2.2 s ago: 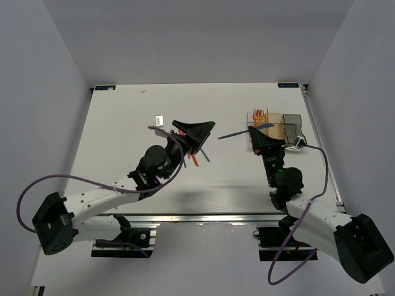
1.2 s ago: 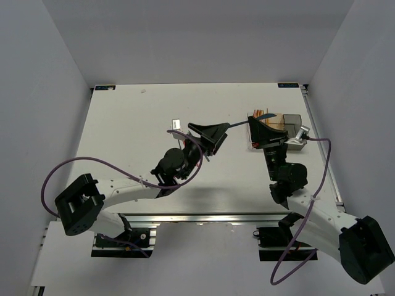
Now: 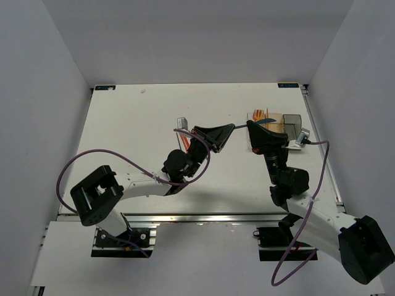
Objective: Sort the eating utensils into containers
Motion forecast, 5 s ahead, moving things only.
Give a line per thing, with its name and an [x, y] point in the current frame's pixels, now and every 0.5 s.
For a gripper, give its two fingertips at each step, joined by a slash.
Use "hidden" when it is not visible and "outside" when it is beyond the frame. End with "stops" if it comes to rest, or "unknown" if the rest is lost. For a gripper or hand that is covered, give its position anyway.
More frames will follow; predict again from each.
blue plastic knife: [248, 125] [247, 124] [231, 112] [222, 150] [221, 159] [222, 162] [223, 159] [244, 132] [276, 115] [277, 113] [275, 120]
robot's left gripper: [234, 125]/[234, 125] [232, 124]/[232, 124] [226, 107]/[228, 106] [221, 145]/[223, 146] [223, 158]/[224, 159] [224, 157]/[225, 159] [223, 155]/[225, 156] [152, 118]/[178, 113] [136, 153]/[160, 153] stops
robot's right gripper: [249, 120]/[249, 120] [244, 130]/[251, 127] [246, 121]/[263, 109] [221, 155]/[226, 139] [219, 162]/[220, 154] [218, 166]/[218, 156] [217, 163]/[217, 163] [244, 129]/[244, 129] [281, 106]/[281, 106] [276, 110]/[276, 110] [274, 116]/[274, 116]

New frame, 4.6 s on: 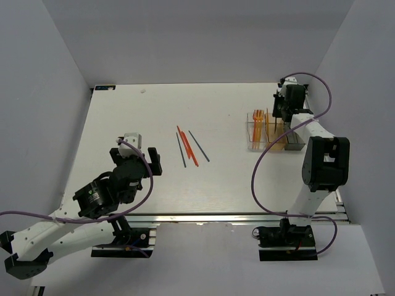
blue plastic knife: [276, 113] [275, 121] [272, 127] stops
robot's left gripper: [135, 154]/[158, 154] [135, 154]/[159, 155] [136, 155]/[160, 155] [141, 153]/[165, 151] [163, 126]/[178, 121] [175, 130]/[182, 128] [179, 137]/[183, 135] [179, 139]/[182, 138] [181, 139]/[182, 138] [182, 140]/[183, 140] [181, 147]/[182, 147]
robot's right gripper: [275, 110]/[276, 110] [273, 116]/[274, 116] [270, 121]/[276, 121] [266, 104]/[285, 107] [251, 119]/[263, 119] [246, 133]/[256, 133] [246, 133]/[256, 133] [246, 132]/[255, 132] [245, 133]/[255, 133] [244, 133]/[254, 133] [240, 135]/[249, 133]

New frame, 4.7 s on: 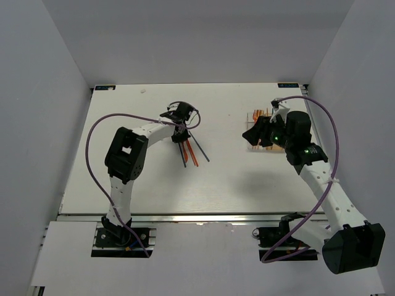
red-orange plastic knife: [183, 145] [188, 153] [194, 160] [210, 169] [212, 171] [212, 173] [211, 173] [212, 174] [217, 175] [223, 174] [231, 161]
robot's left gripper: [182, 142]/[182, 142] [182, 150]/[183, 150] [189, 155]/[190, 155] [203, 150]/[203, 150] [204, 158]/[215, 161] [213, 160]/[223, 166] [218, 165]/[218, 165] [217, 166]/[217, 166] [224, 161]/[224, 161] [229, 162]/[229, 162] [218, 153]/[236, 158]
robot's right gripper: [243, 134]/[253, 133] [233, 137]/[241, 137] [221, 137]/[227, 139] [206, 142]/[214, 145] [243, 132]/[255, 140] [258, 134]/[274, 140] [261, 134]/[277, 139] [245, 150]/[256, 158] [230, 152]/[238, 160] [225, 152]/[229, 156] [234, 144]/[234, 144]

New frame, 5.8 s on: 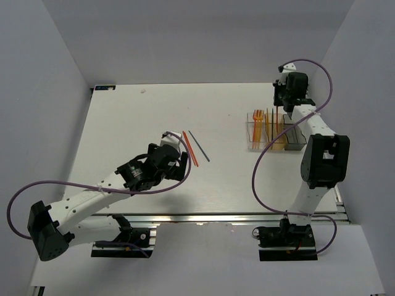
blue chopstick: [199, 146] [199, 146] [199, 146] [199, 146] [199, 146] [201, 146] [242, 118] [295, 122] [292, 127] stops
robot's left gripper: [161, 163]/[182, 169] [162, 164]/[182, 170] [157, 161]/[179, 163] [123, 150]/[145, 144] [123, 153]/[145, 149] [125, 153]/[147, 150] [127, 153]/[149, 150] [133, 153]/[154, 150] [135, 153]/[156, 151] [133, 153]/[155, 151] [125, 154]/[147, 150]
robot's right gripper: [275, 97]/[275, 97] [275, 105]/[276, 105] [266, 108]/[282, 110] [207, 127]/[217, 123] [199, 151]/[206, 148] [202, 149]/[202, 149] [247, 116]/[247, 116] [298, 120]/[298, 120] [292, 129]/[293, 129] [277, 119]/[288, 119] [196, 146]/[206, 142]

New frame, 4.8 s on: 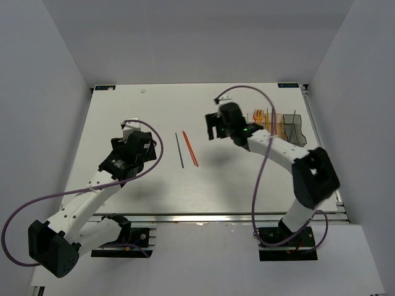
orange chopstick: [191, 149] [191, 149] [191, 149] [192, 148] [192, 148] [192, 148] [193, 148] [194, 148] [235, 134] [278, 120] [289, 123]
robot's right gripper: [209, 131]/[225, 127] [190, 152]/[198, 149] [191, 154]/[196, 152] [191, 154]/[195, 152] [193, 147]/[197, 146] [193, 146]/[196, 145] [192, 150]/[195, 149] [193, 150]/[195, 150] [208, 145]/[208, 145] [278, 111]/[278, 111] [292, 118]/[292, 118]

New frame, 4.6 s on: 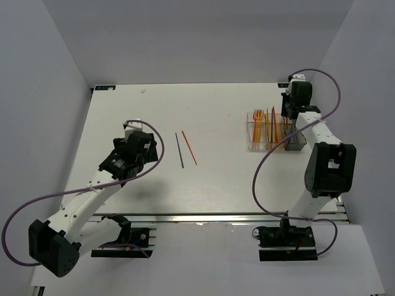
orange chopstick: [287, 118] [290, 125] stops
orange chopstick: [189, 148] [189, 148] [189, 148] [189, 148] [196, 146] [234, 133] [272, 120] [291, 119] [293, 126] [290, 127] hidden
robot's left gripper: [128, 154]/[150, 151] [129, 154]/[151, 151] [129, 153]/[151, 150] [127, 153]/[148, 150] [127, 153]/[148, 150] [127, 153]/[149, 150] [127, 153]/[149, 149] [127, 152]/[149, 149] [128, 153]/[150, 149] [128, 153]/[150, 149] [147, 153]/[167, 149]
robot's right gripper: [286, 110]/[286, 110] [291, 120]/[291, 120] [285, 114]/[298, 116] [202, 139]/[212, 136] [181, 139]/[189, 136] [186, 138]/[186, 138] [256, 92]/[256, 92] [296, 98]/[296, 98] [296, 103]/[296, 103] [288, 109]/[302, 110] [258, 91]/[278, 93]

